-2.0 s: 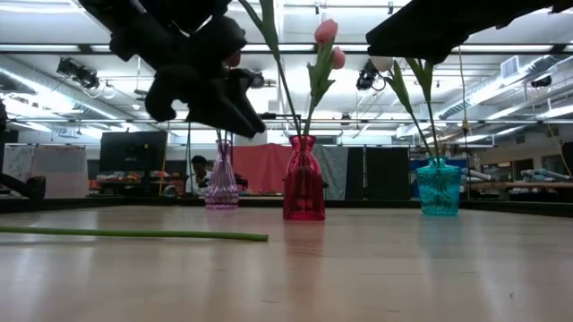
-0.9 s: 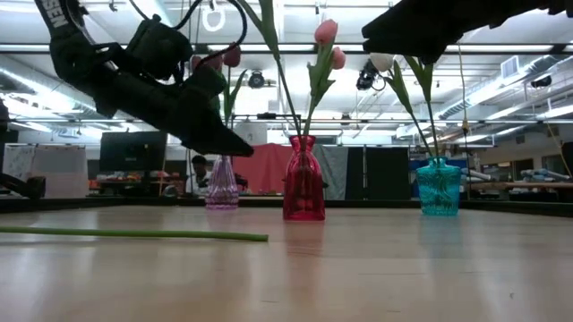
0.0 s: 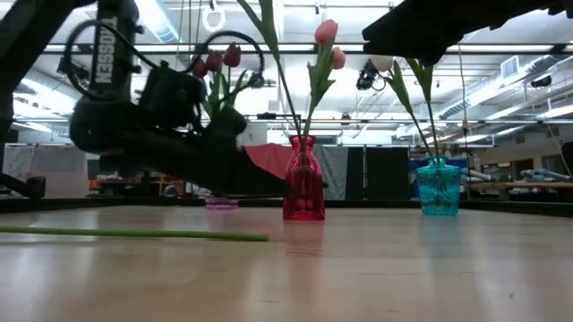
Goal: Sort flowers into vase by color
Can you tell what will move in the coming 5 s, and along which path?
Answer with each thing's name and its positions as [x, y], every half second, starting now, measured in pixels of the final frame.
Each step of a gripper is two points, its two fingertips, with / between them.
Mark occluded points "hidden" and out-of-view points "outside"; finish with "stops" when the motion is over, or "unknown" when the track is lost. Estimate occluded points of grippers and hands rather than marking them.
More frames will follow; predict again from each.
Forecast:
red glass vase: [304, 180] [302, 180] [260, 182] [275, 182] stops
white tulip with green stem: [94, 233] [94, 233] [94, 233] [94, 233] [94, 233] [94, 233] [94, 233] [85, 236] [76, 239] [76, 235] [90, 190]
robot's left gripper: [287, 194]/[290, 190] [300, 199]/[307, 198] [254, 198]/[272, 200] [267, 195]/[287, 197] [268, 198]/[287, 200] [255, 199]/[280, 201] [225, 167]/[206, 154] [116, 238]/[43, 226] [17, 229]/outside outside [6, 209]/[4, 209]
robot's right gripper: [363, 38]/[364, 51] [364, 40]/[365, 53] [364, 40]/[365, 53] [363, 37]/[364, 50] [363, 39]/[364, 52] [364, 41]/[365, 54] [365, 44]/[366, 57] [364, 44]/[365, 57] [359, 47]/[361, 59] [353, 45]/[355, 57] [352, 48]/[351, 62]

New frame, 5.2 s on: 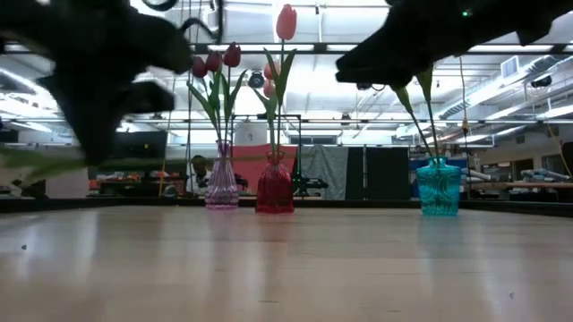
white tulip with green stem: [98, 163] [188, 122] [202, 116] [227, 114] [256, 75] [260, 9] hidden [298, 5] [338, 20] [378, 40] [385, 55]
robot's left gripper: [92, 169]/[91, 169] [171, 126]/[171, 126] [188, 113]/[187, 113] [223, 114]/[216, 111] [241, 145]/[234, 136] [275, 29]/[274, 14] outside outside [353, 8]/[353, 8] [405, 43]/[405, 43] [400, 49]/[400, 48]
robot's right gripper: [339, 65]/[339, 77] [306, 92]/[306, 101] [301, 112]/[302, 114] [314, 125]/[315, 125] [336, 78]/[337, 78] [339, 6]/[339, 6] [336, 6]/[336, 7] [347, 17]/[348, 26] [416, 64]/[417, 68] [456, 100]/[462, 105] [455, 85]/[462, 92]

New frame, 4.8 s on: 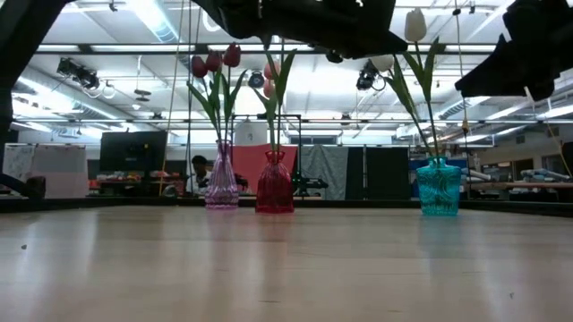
white tulip with green stem: [383, 52] [387, 61] [391, 82] [392, 79] [392, 60] [392, 36] [413, 26] [435, 17] [452, 17] [447, 21] [430, 46]
robot's left gripper: [407, 45]/[407, 44] [401, 50]/[402, 50] [403, 71]/[403, 71] [406, 78]/[406, 78] [394, 38]/[395, 38] [400, 9]/[400, 8] outside [396, 28]/[400, 21] [374, 96]/[376, 90] [358, 102]/[360, 97] [356, 101]/[358, 96]
robot's right gripper: [456, 88]/[463, 94] [454, 83]/[461, 91] [450, 75]/[456, 83] [450, 74]/[456, 82] [449, 73]/[454, 81] [417, 49]/[421, 53] [390, 40]/[392, 44] [412, 19]/[412, 20] [447, 43]/[447, 44] [444, 44]/[444, 44] [424, 44]/[424, 44]

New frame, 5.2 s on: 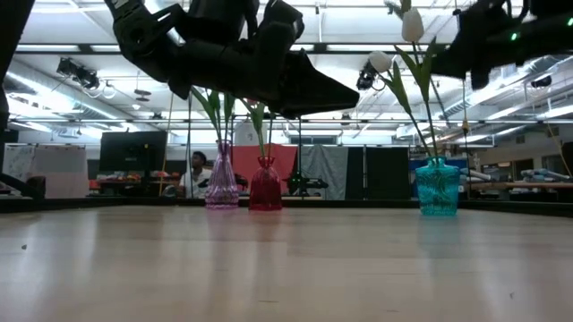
white tulip with green stem: [423, 63] [422, 80] [418, 98] [407, 112] [405, 112] [405, 112] [394, 111] [371, 108] [357, 106] stops
teal glass vase: [437, 187] [437, 187] [436, 187] [432, 187] [429, 187] [429, 187] [418, 187] [392, 186] [377, 186] stops
robot's left gripper: [356, 101]/[358, 97] [355, 103]/[357, 99] [354, 106]/[356, 102] [350, 120]/[352, 117] [346, 129]/[348, 127] [348, 123]/[350, 120] [343, 136]/[345, 134] [333, 156]/[334, 154] [276, 109]/[275, 104] [210, 113]/[207, 107] [184, 113]/[183, 107]
robot's right gripper: [418, 66]/[418, 66] [416, 91]/[416, 91] [416, 120]/[417, 121] [415, 136]/[420, 140] [429, 137]/[439, 141] [448, 170]/[461, 172] [440, 193]/[453, 194] [402, 201]/[414, 204] [398, 169]/[408, 175] [411, 87]/[416, 97] [434, 63]/[438, 73]

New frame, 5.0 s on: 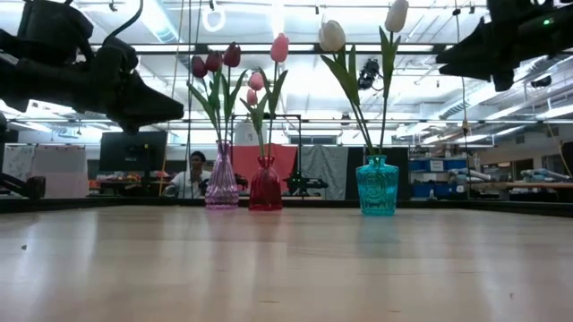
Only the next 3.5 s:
robot's left gripper: [184, 113]/[183, 107] [173, 105]/[172, 98] [163, 120]/[159, 115] [167, 86]/[162, 79] stops
robot's right gripper: [434, 63]/[438, 73] [444, 64]/[442, 73] [468, 37]/[459, 45] [479, 15]/[468, 26] stops

